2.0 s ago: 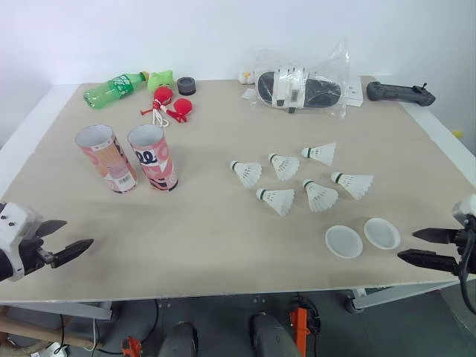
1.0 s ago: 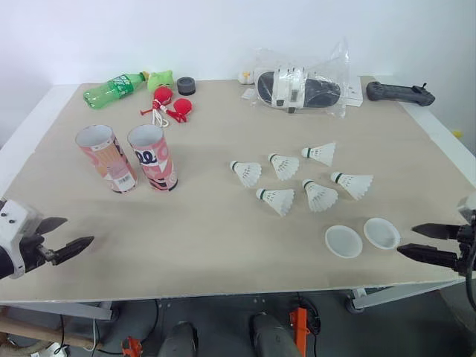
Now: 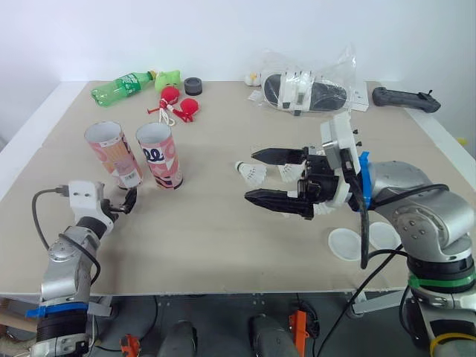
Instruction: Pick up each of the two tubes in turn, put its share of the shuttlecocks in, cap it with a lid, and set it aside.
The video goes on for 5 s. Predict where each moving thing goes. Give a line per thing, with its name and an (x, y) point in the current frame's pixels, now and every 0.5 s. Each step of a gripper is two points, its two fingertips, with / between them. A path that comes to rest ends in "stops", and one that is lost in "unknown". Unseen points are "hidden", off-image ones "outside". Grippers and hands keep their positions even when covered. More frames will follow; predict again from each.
pink and orange tube: (115, 155) (113, 155) (115, 154) (106, 158) (84, 185) (137, 212) (167, 216) (174, 215) (175, 214) stops
white shuttlecock: (281, 202) (281, 202) (281, 202) (281, 202) (279, 202) (281, 202) (281, 201) (283, 201) (278, 188) (274, 175) (264, 167)
left gripper: (107, 185)/(135, 187) (108, 174)/(139, 178) (112, 168)/(144, 172) (107, 169)/(138, 172) (90, 194)/(119, 201) (131, 224)/(151, 244) (155, 228)/(167, 250) (159, 224)/(170, 245) (161, 223)/(172, 243) (162, 221)/(174, 242) (164, 220)/(175, 241)
right gripper: (251, 155)/(244, 196) (246, 153)/(239, 193) (245, 154)/(238, 193) (246, 154)/(240, 193) (259, 159)/(253, 197) (292, 175)/(282, 205) (299, 194)/(279, 218) (297, 202)/(276, 225) (286, 192)/(271, 208) (275, 182)/(266, 192) (261, 174)/(258, 182)

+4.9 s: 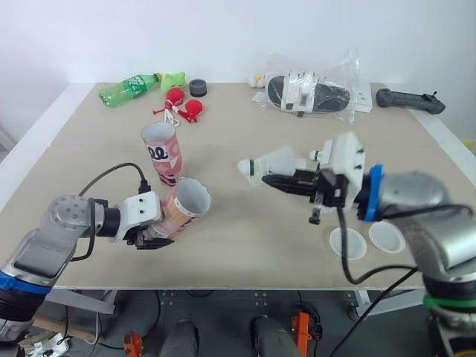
pink and orange tube: (178, 211) (179, 210) (180, 209) (181, 209) (181, 208) (181, 208) (181, 208) (181, 208) (183, 208) (185, 206) (190, 205)
white shuttlecock: (271, 164) (237, 180) (203, 195) (185, 205) hidden hidden hidden hidden hidden hidden hidden
white shuttlecock: (255, 172) (256, 172) (258, 172) (258, 173) (258, 173) (258, 173) (248, 161) (242, 163) (215, 181) (196, 195) (197, 197)
white shuttlecock: (326, 197) (328, 198) (330, 198) (330, 199) (330, 199) (330, 199) (330, 199) (330, 199) (333, 200) (336, 201) (341, 203)
white round lid: (348, 243) (350, 244) (351, 245) (352, 246) (353, 246) (353, 246) (353, 246) (353, 246) (356, 247) (359, 249) (363, 252)
left gripper: (164, 220)/(175, 241) (165, 220)/(176, 240) (166, 219)/(177, 240) (167, 218)/(179, 239) (168, 218)/(179, 239) (168, 218)/(179, 239) (168, 218)/(179, 239) (168, 218)/(180, 239) (170, 218)/(181, 239) (173, 217)/(184, 238) (176, 217)/(187, 237)
right gripper: (266, 174)/(262, 178) (240, 174)/(242, 195) (214, 175)/(223, 211) (241, 165)/(233, 199) (263, 171)/(242, 190) (256, 176)/(244, 184) (245, 165)/(240, 168) (247, 172)/(244, 176) (223, 188)/(221, 193) (227, 165)/(220, 199) (309, 181)/(289, 209)

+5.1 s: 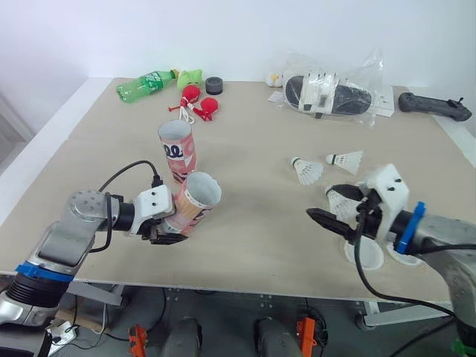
white shuttlecock: (342, 204) (343, 204) (344, 205) (344, 202) (340, 192) (275, 155) (225, 176) (209, 192) (205, 195) hidden hidden
right gripper: (329, 187)/(306, 211) (353, 201)/(322, 217) (340, 203)/(315, 214) (333, 199)/(324, 204) (331, 193)/(325, 196) (271, 167)/(268, 172) (228, 184)/(228, 188) (220, 163)/(223, 184) (204, 183)/(206, 191) (195, 199)/(197, 203) (193, 199)/(196, 203)

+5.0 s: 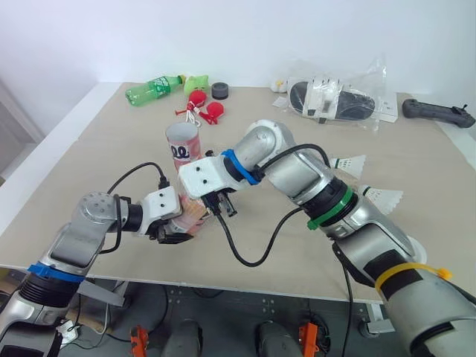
pink and orange tube: (196, 207) (197, 206) (197, 206) (197, 207) (198, 207) (219, 203) (243, 197) (252, 191) (251, 199) (250, 202) (251, 203)
white shuttlecock: hidden (205, 197) (205, 197) hidden (206, 198) (226, 192) (249, 184) (254, 176) (252, 186) (251, 191) (251, 191)
white round lid: hidden (370, 257) (370, 257) hidden (371, 258) (370, 257) (368, 256) (367, 254) (367, 254) (364, 252) (338, 229)
left gripper: (182, 216)/(193, 237) (184, 216)/(196, 237) (184, 216)/(196, 237) (184, 216)/(196, 237) (184, 216)/(196, 237) (208, 214)/(219, 236) (236, 209)/(247, 232) (251, 201)/(265, 224) (250, 206)/(264, 229) stops
right gripper: (193, 199)/(196, 203) (202, 148)/(214, 192) (208, 166)/(213, 187) (195, 199)/(198, 203) (202, 179)/(203, 183) (270, 184)/(274, 201) (342, 195)/(349, 226) (360, 207)/(369, 242) (357, 214)/(366, 248) (355, 227)/(359, 243) (330, 211)/(330, 217)

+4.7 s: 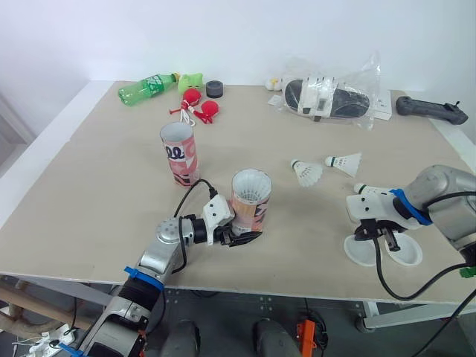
white round lid: (363, 250) (321, 215) (279, 180) (257, 172) (254, 174) (255, 174) (256, 176) (257, 178) stops
right gripper: (355, 233)/(356, 238) (313, 196)/(313, 202) (271, 160)/(271, 167) (250, 152)/(250, 159) (246, 154)/(247, 161) (248, 153)/(248, 161) (251, 156)/(251, 163) (252, 159)/(253, 166) (249, 157)/(255, 172) (243, 145)/(253, 167) (242, 152)/(247, 163)

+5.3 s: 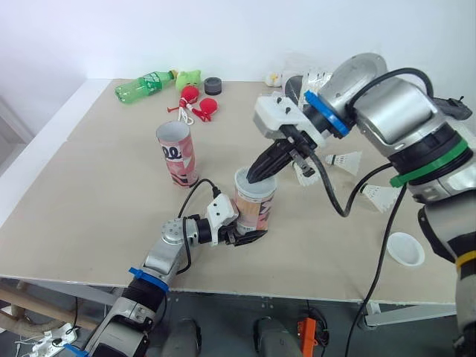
pink and orange tube: (255, 202) (255, 202) (254, 202) (254, 203) (253, 205) (251, 204) (247, 202) (239, 202) (283, 161) (379, 117) (438, 160)
white round lid: (257, 182) (257, 184) (256, 184) (256, 184) (255, 186) (253, 184) (249, 182) (240, 182) (293, 136) (379, 67) hidden
left gripper: (254, 208)/(268, 231) (254, 208)/(268, 231) (254, 208)/(267, 231) (254, 208)/(268, 232) (248, 207)/(261, 236) (234, 210)/(245, 239) (223, 212)/(234, 241) (215, 213)/(227, 242) (225, 203)/(239, 231) (248, 183)/(266, 212) (266, 173)/(286, 203)
right gripper: (247, 177)/(249, 182) (250, 183)/(252, 188) (248, 183)/(251, 188) (258, 151)/(264, 175) (290, 180)/(286, 210) (266, 207)/(257, 236) (252, 206)/(241, 232) (238, 206)/(226, 230) (278, 174)/(259, 190) (367, 139)/(339, 146) (427, 172)/(402, 184)

